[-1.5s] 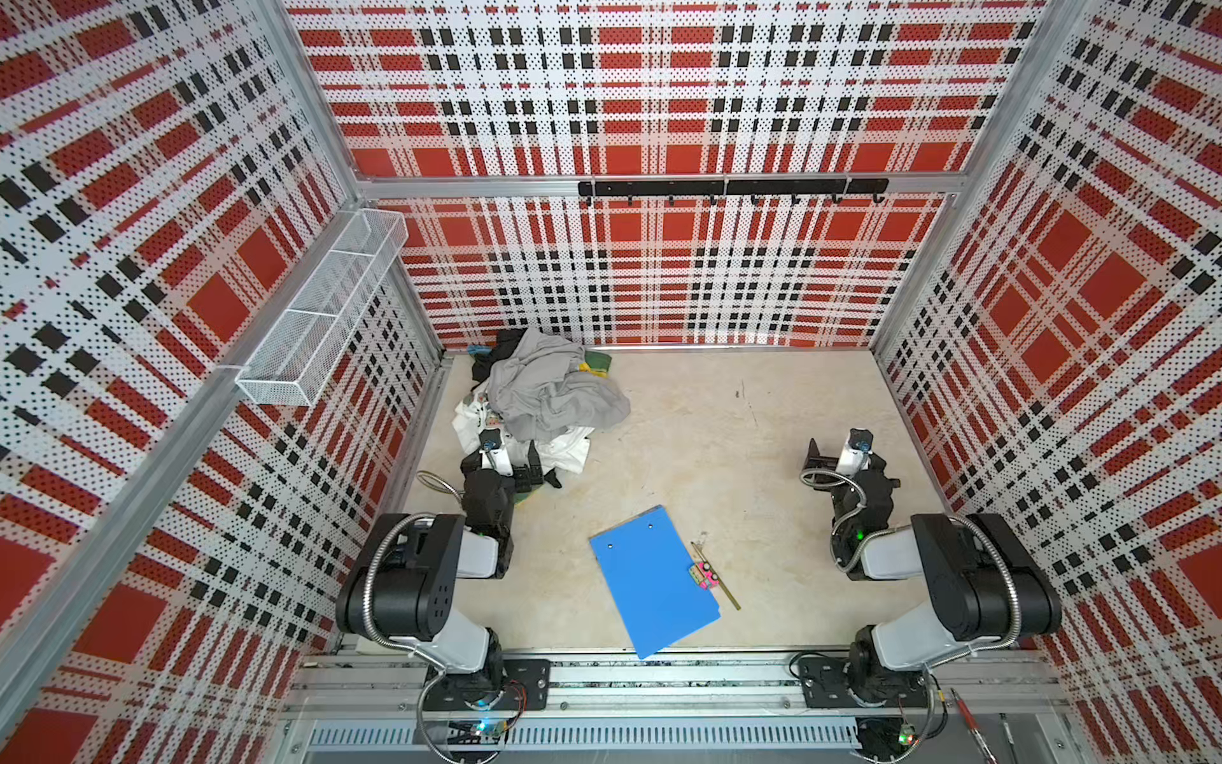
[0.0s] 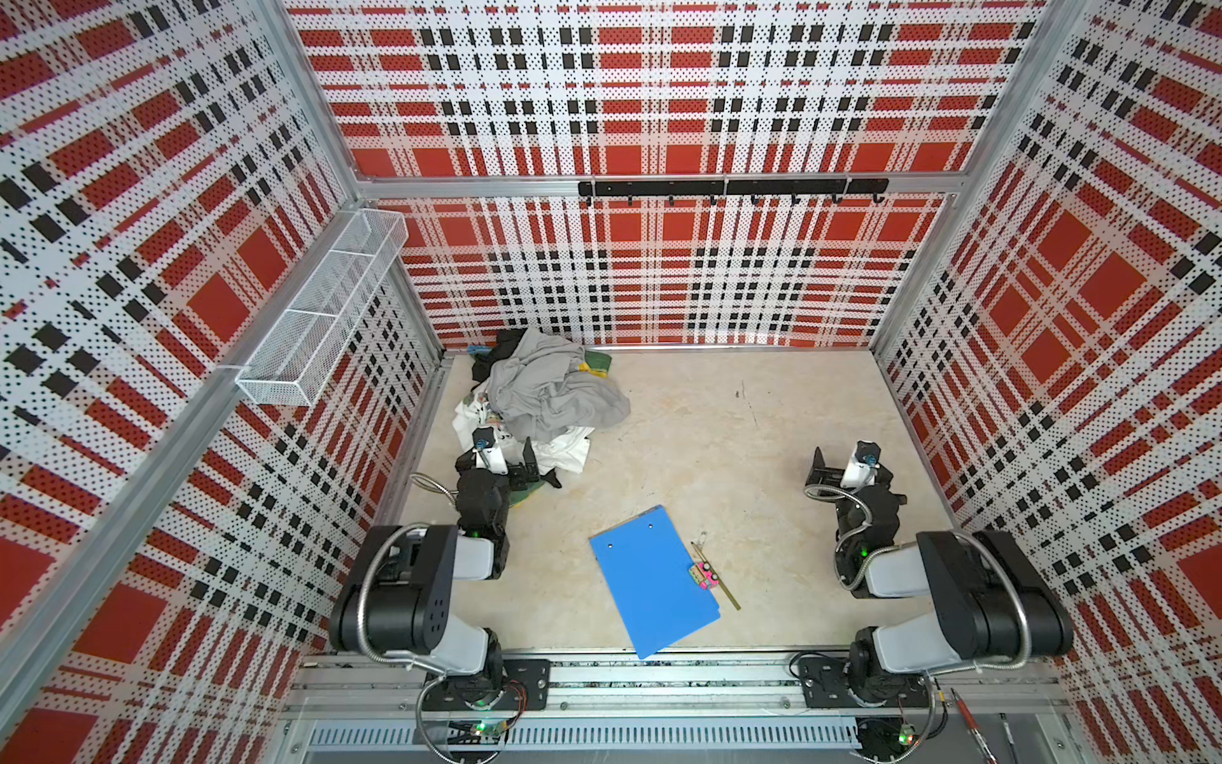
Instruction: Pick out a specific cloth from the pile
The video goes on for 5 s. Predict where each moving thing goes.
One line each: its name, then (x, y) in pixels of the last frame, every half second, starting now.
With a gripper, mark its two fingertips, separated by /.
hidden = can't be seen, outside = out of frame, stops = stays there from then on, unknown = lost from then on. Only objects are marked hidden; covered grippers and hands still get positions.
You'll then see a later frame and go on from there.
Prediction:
left gripper: (466, 447)/(529, 439) (511, 425)/(548, 431) (556, 403)/(567, 422) (563, 434)/(567, 456) (559, 443)/(563, 468) (559, 447)/(561, 468) (559, 447)/(561, 465) (555, 438)/(558, 452) (550, 428)/(554, 437) (516, 410)/(521, 416) (485, 374)/(491, 376)
right gripper: (817, 447)/(882, 460) (767, 437)/(803, 466) (716, 428)/(724, 472) (697, 428)/(706, 474) (693, 434)/(703, 479) (699, 432)/(706, 479) (700, 432)/(708, 479) (702, 432)/(710, 479) (703, 432)/(712, 479) (699, 435)/(709, 483) (692, 441)/(701, 488)

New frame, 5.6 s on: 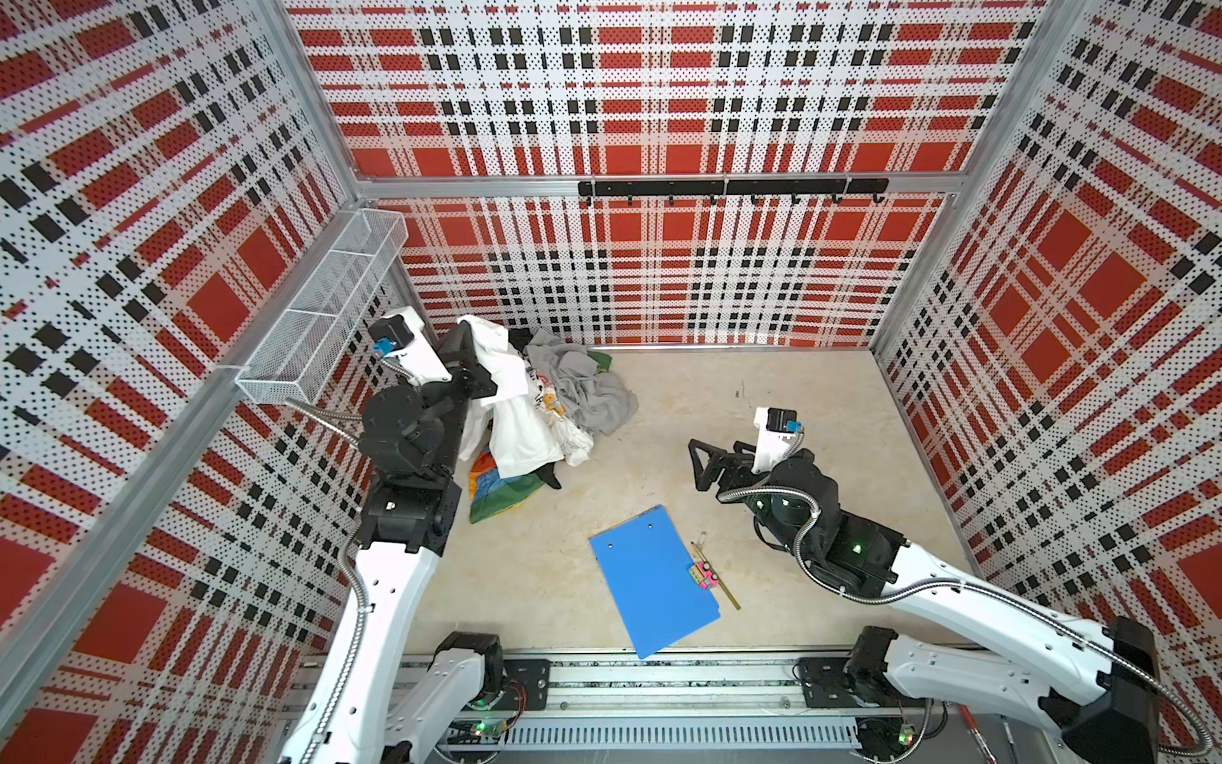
white printed t-shirt: (517, 407) (500, 407) (483, 394) (453, 403) (466, 389) (534, 354) (617, 349) (671, 347) (704, 368) (718, 378) (722, 388)
gray garment: (580, 384) (584, 390) (588, 406) (588, 416) stops
left gripper: (462, 321)/(468, 323) (418, 294)/(426, 296) (388, 252)/(396, 254) (349, 214)/(357, 216) (377, 175)/(385, 178) (440, 125)/(448, 130) (584, 115)/(590, 120) (673, 136)/(679, 142) (726, 183)/(732, 189) (768, 214)/(773, 220) (785, 233)/(789, 239)
right gripper: (689, 441)/(699, 489) (687, 441)/(699, 489) (677, 445)/(691, 491) (674, 448)/(689, 495) (669, 452)/(690, 502) (681, 451)/(700, 502) (737, 443)/(747, 496) (766, 442)/(771, 496) (770, 445)/(775, 498) (735, 447)/(745, 493) (716, 403)/(727, 437)

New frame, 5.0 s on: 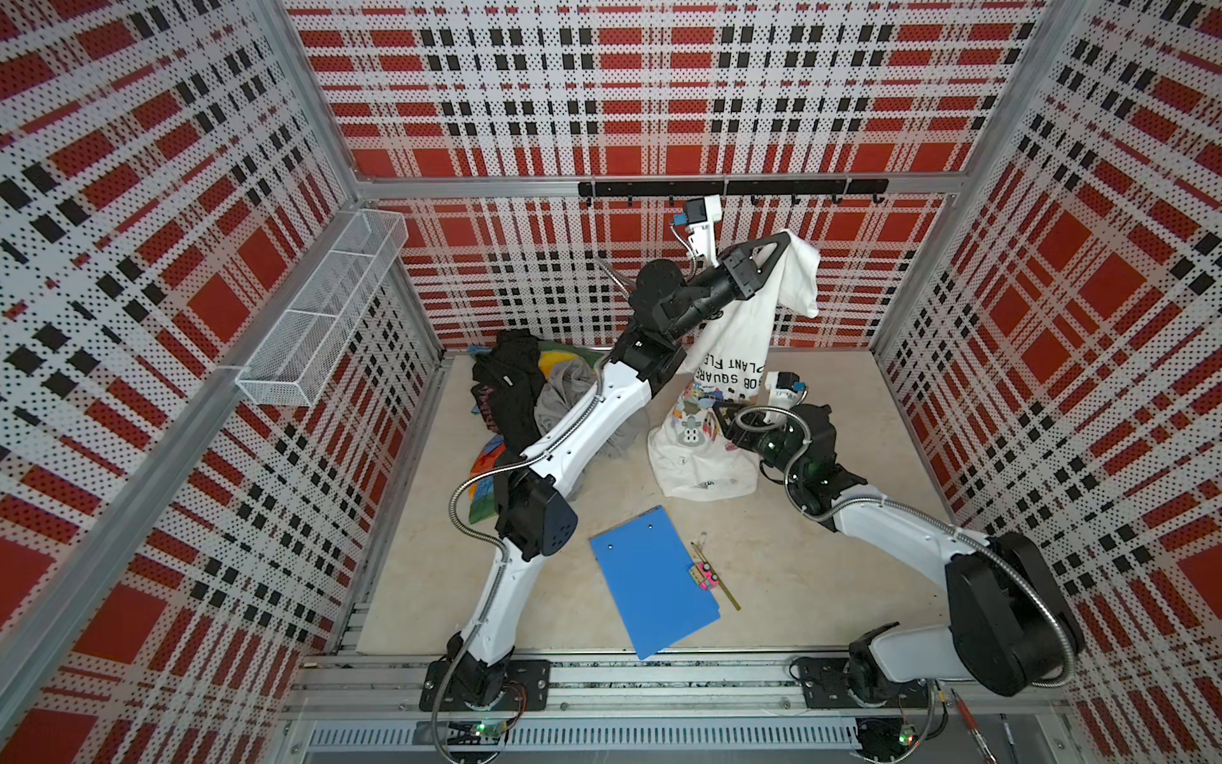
white printed t-shirt: (722, 388) (722, 414) (715, 435) (725, 444) (738, 449) stops
left gripper: (785, 233)/(789, 239) (769, 286)/(773, 292) (733, 336)/(734, 345) (722, 372)/(722, 386) (717, 404)/(718, 424) (711, 411)/(708, 438) (692, 396)/(677, 430) (654, 406)/(632, 444) (632, 413)/(605, 453) stops
right gripper: (716, 403)/(727, 437) (747, 405)/(758, 435) (764, 421)/(774, 456) (767, 433)/(776, 467) (766, 444)/(776, 475) (761, 445)/(768, 473) (752, 441)/(756, 466) (748, 449)/(751, 471) (742, 442)/(744, 462) (734, 411)/(734, 432) (719, 431)/(722, 454)

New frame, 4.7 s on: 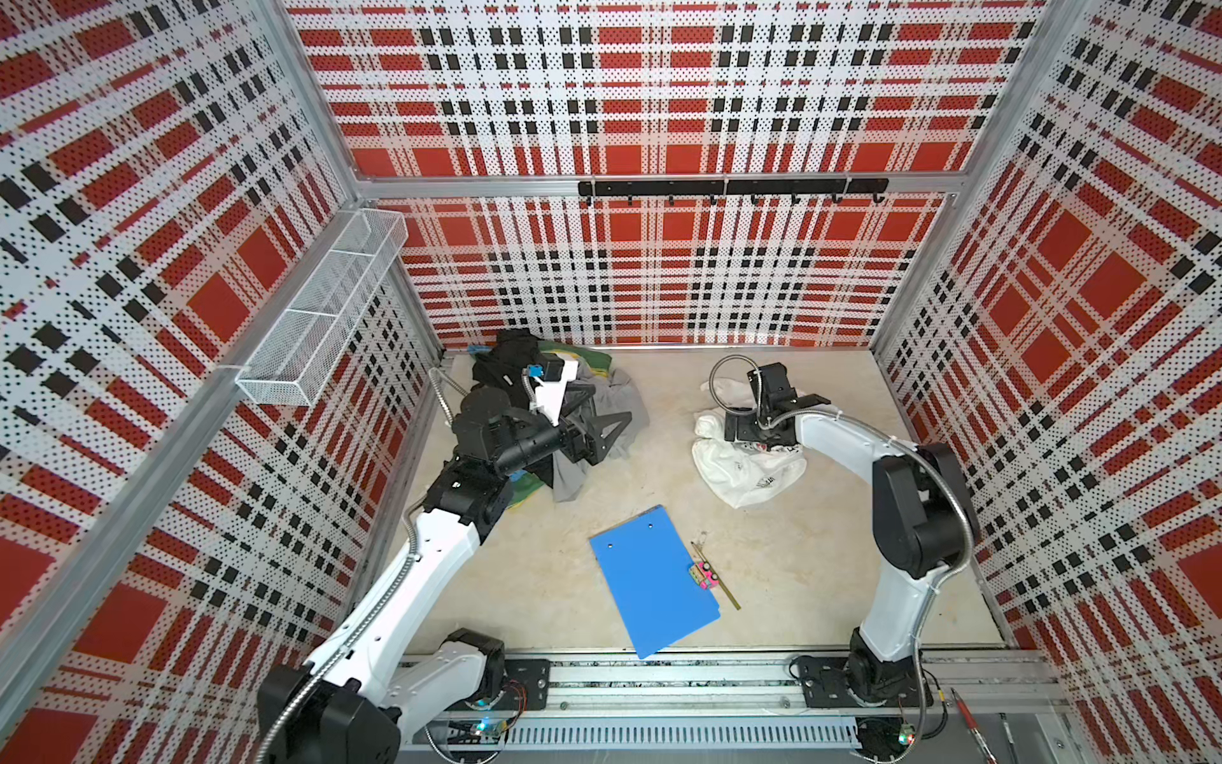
white printed t-shirt: (748, 451) (741, 455) (741, 455) (742, 452) (742, 432) (739, 415) (749, 425) (748, 418) stops
left gripper: (632, 413)/(603, 455) (632, 414)/(603, 455) (632, 414)/(603, 455) (633, 414)/(603, 455) (634, 414)/(603, 455) (634, 414)/(603, 455) (634, 414)/(603, 455) (632, 413)/(603, 455) (589, 424)/(586, 453) (536, 437)/(565, 451) (483, 451)/(544, 449)
right gripper: (726, 418)/(727, 441) (714, 439)/(718, 462) (713, 444)/(724, 468) (715, 444)/(730, 466) (731, 417)/(740, 438) (738, 402)/(743, 422) (746, 418)/(750, 435) (741, 408)/(743, 429) (754, 420)/(754, 449) (773, 439)/(772, 475) (792, 458)/(789, 500)

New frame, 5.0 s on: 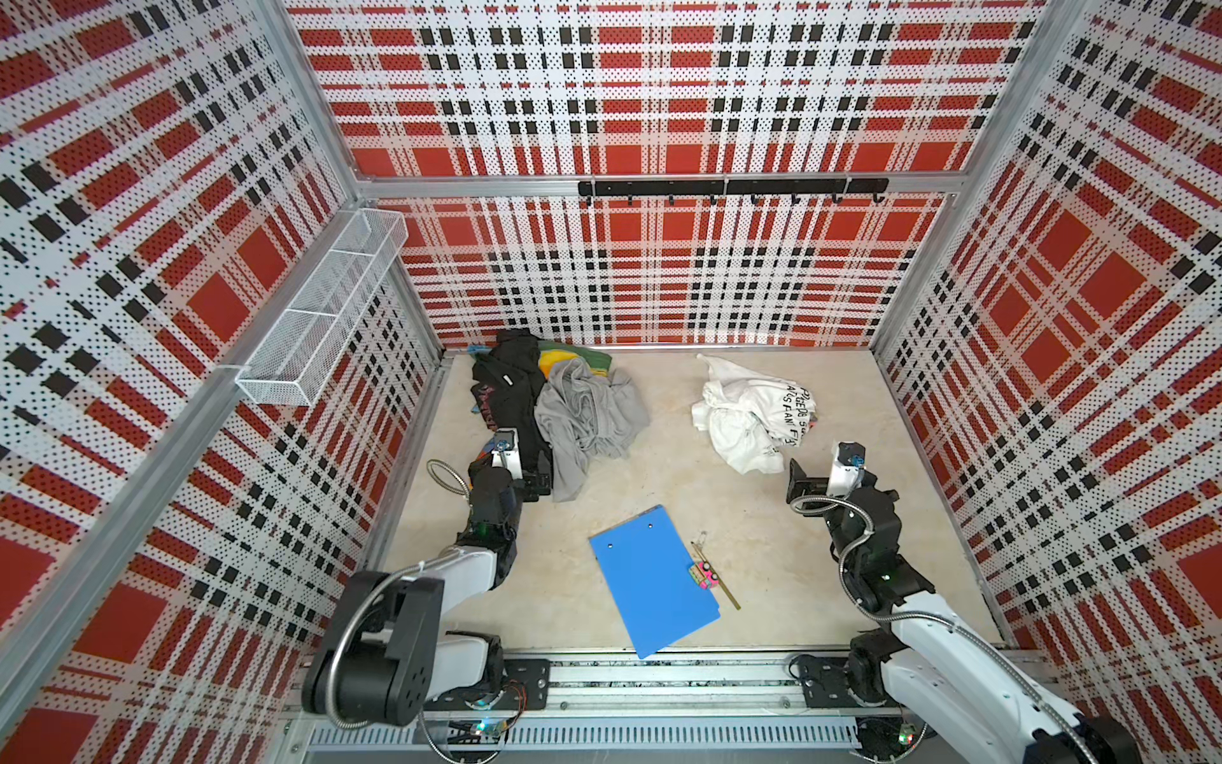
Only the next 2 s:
right gripper: (792, 458)/(789, 500) (798, 456)/(855, 458) (801, 449)/(861, 455) (804, 442)/(867, 451) (806, 437)/(871, 449)

